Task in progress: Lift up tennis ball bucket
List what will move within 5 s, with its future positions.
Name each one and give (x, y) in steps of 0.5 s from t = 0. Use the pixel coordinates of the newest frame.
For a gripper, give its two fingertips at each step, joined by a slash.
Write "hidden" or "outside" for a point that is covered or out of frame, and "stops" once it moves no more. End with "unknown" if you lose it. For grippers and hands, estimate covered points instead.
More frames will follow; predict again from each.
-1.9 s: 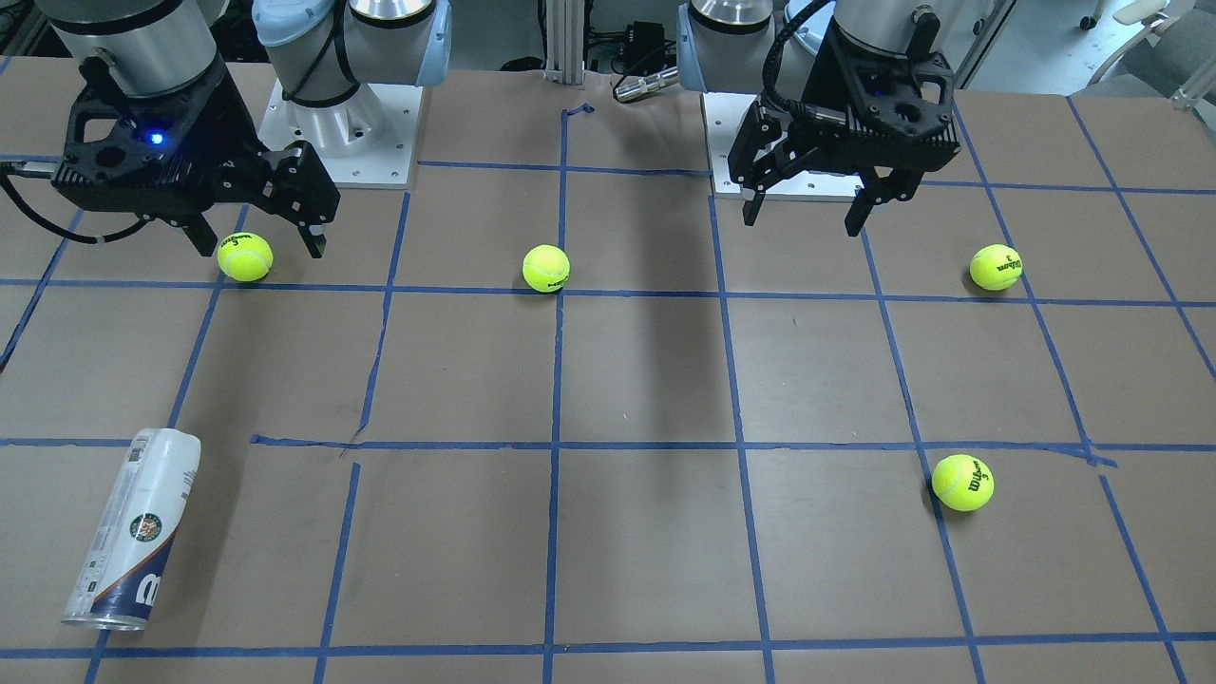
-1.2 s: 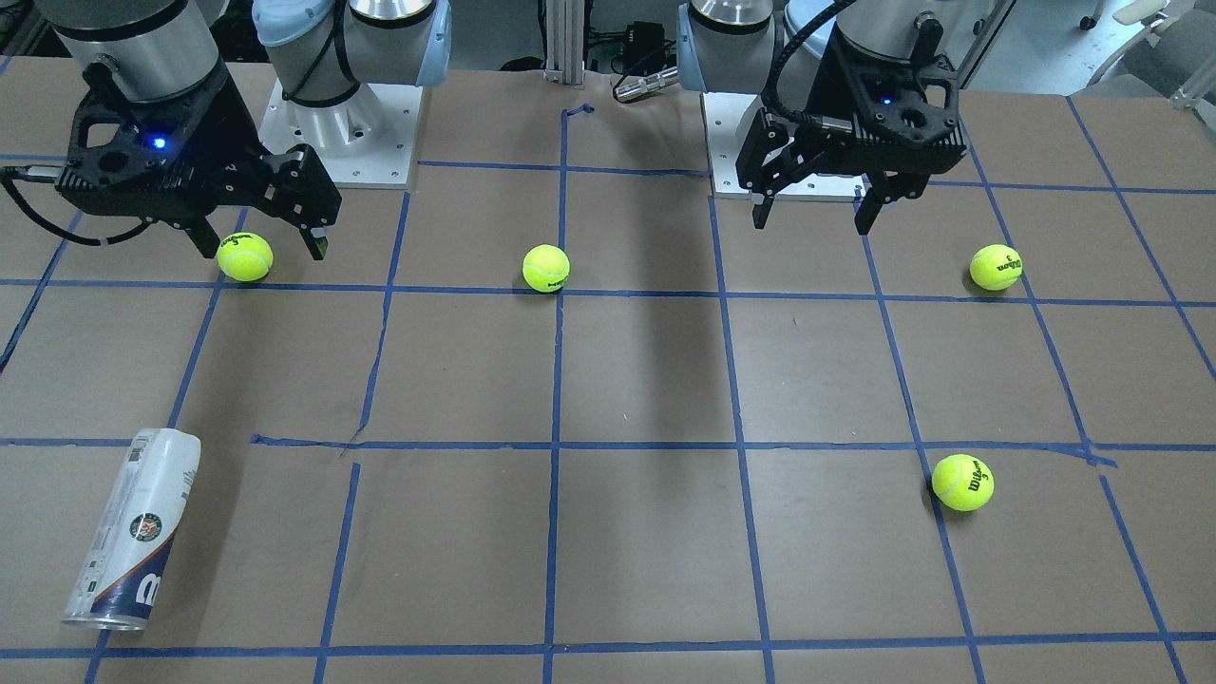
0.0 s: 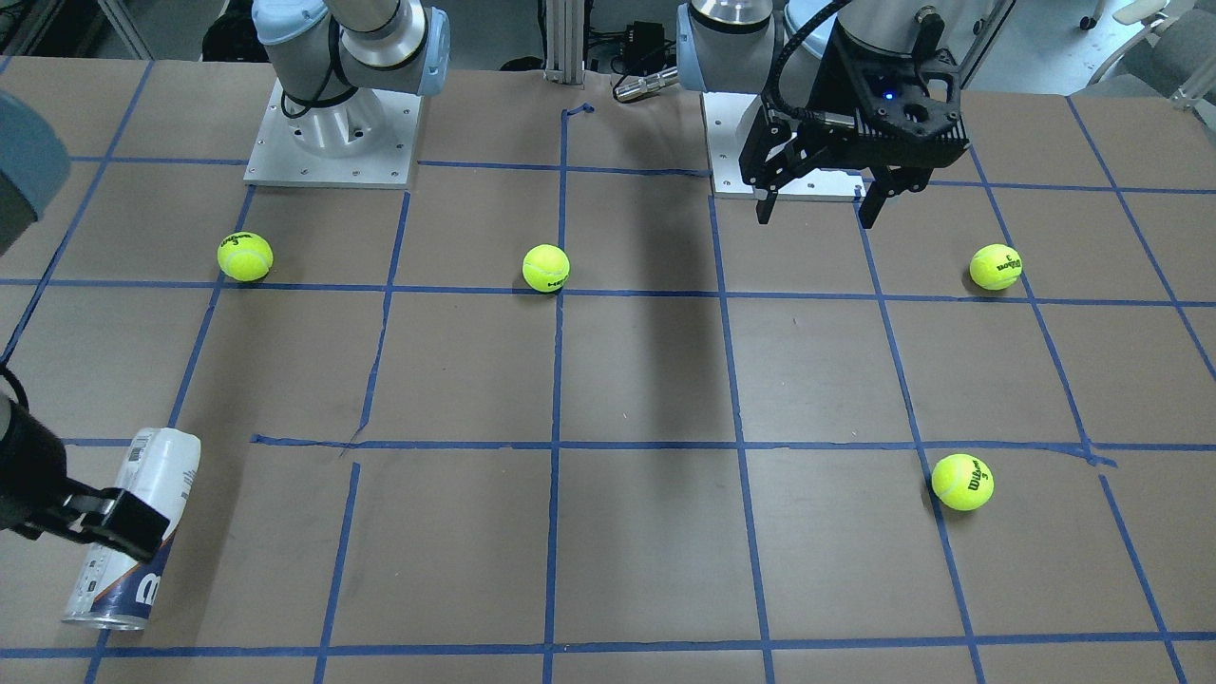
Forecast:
white and blue tennis ball can: (135, 528) (135, 528) (135, 528) (135, 528) (164, 526) (208, 523) (253, 520) (342, 503) (460, 477) (568, 453) (606, 441)
robot's right gripper: (151, 549)/(49, 527) (107, 630)/(15, 604) (111, 613)/(22, 599) (136, 613)/(46, 615) (159, 606)/(77, 610) (148, 601)/(80, 607) (247, 584)/(175, 615) (428, 533)/(383, 592) (571, 464)/(563, 525) (647, 424)/(652, 479) (679, 411)/(685, 465)

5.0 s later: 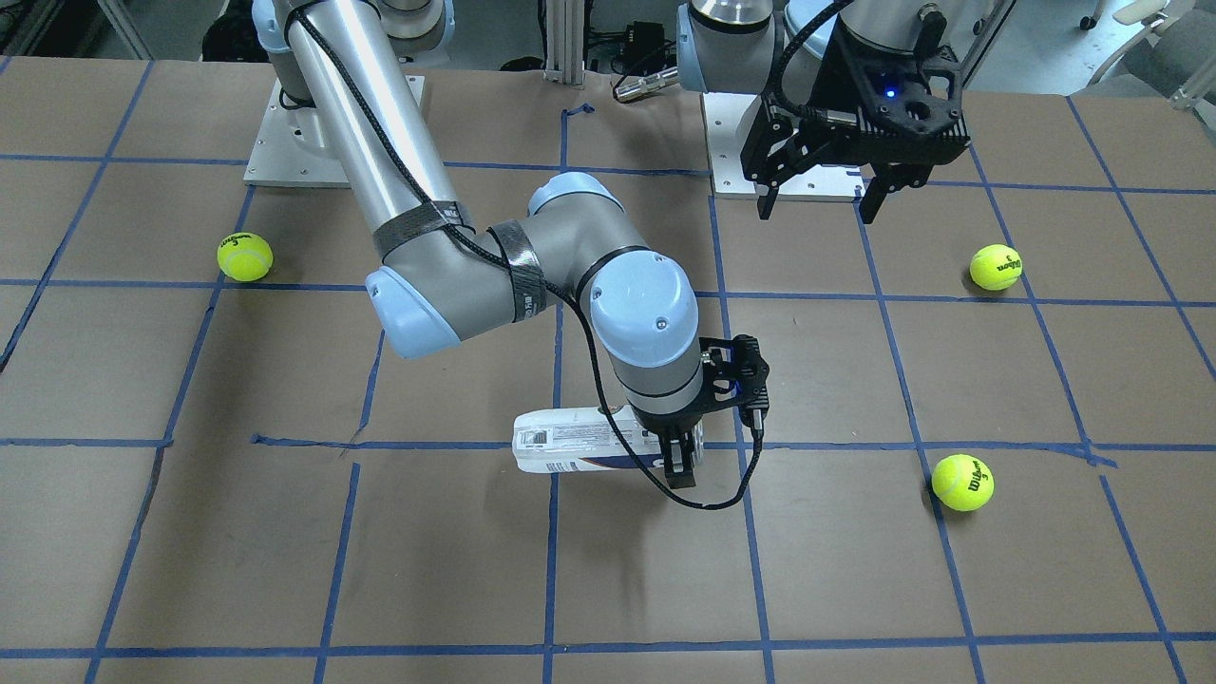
white and blue tennis ball can: (606, 441) (614, 443) (623, 445) (627, 447) (627, 447) (620, 445) (612, 444) (605, 443) (611, 446) (621, 451) (634, 458)
robot's left gripper: (858, 219)/(765, 216) (858, 219)/(765, 216) (855, 229)/(763, 225) (823, 285)/(743, 275) (778, 368)/(711, 353) (744, 421)/(685, 403) (713, 435)/(661, 418) (666, 428)/(650, 422) (644, 418)/(641, 417) (618, 416)/(614, 416) (631, 444)/(627, 444)
robot's right gripper: (679, 411)/(685, 465) (681, 402)/(688, 466) (663, 407)/(672, 477) (589, 393)/(576, 475) (419, 366)/(357, 448) (367, 339)/(276, 407) (340, 316)/(231, 366) (322, 285)/(206, 311) (304, 280)/(188, 287) (304, 273)/(195, 263) (300, 269)/(195, 250)

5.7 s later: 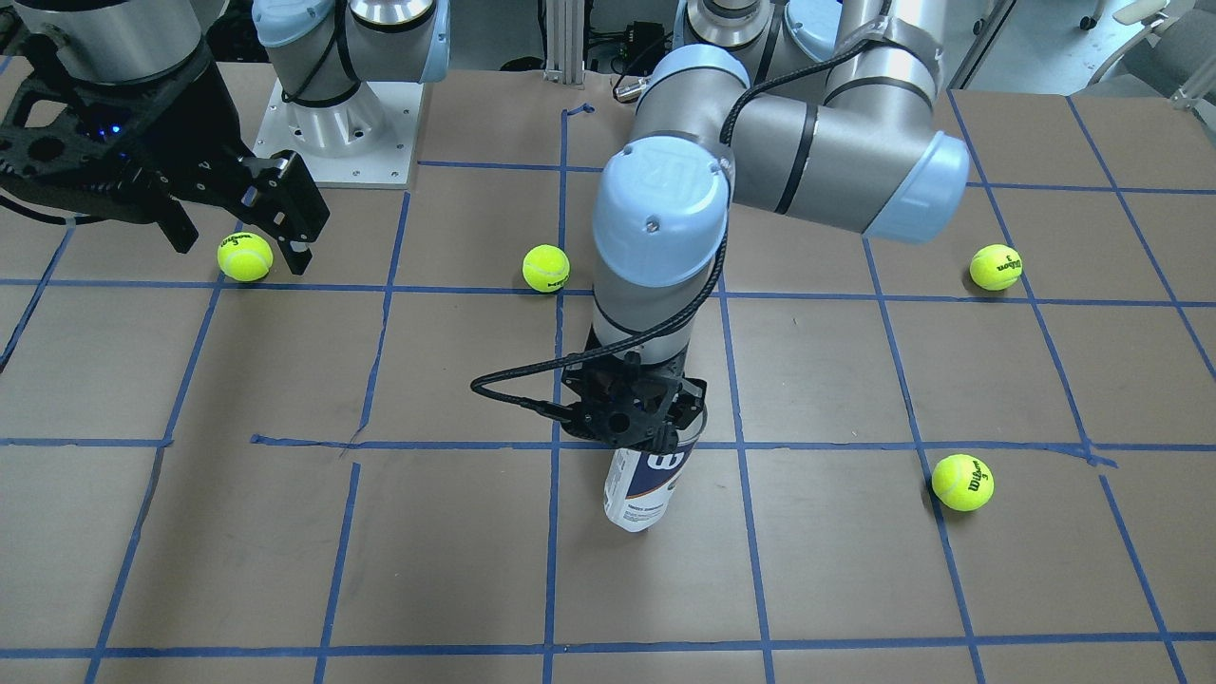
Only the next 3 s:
white and blue tennis ball can: (652, 467) (639, 472) (626, 476) stops
robot's left gripper: (630, 422)/(626, 421) (607, 427)/(602, 426) (607, 434)/(589, 430) (637, 416)/(550, 395) (684, 297)/(583, 285) (732, 231)/(637, 226) (826, 195)/(730, 190)

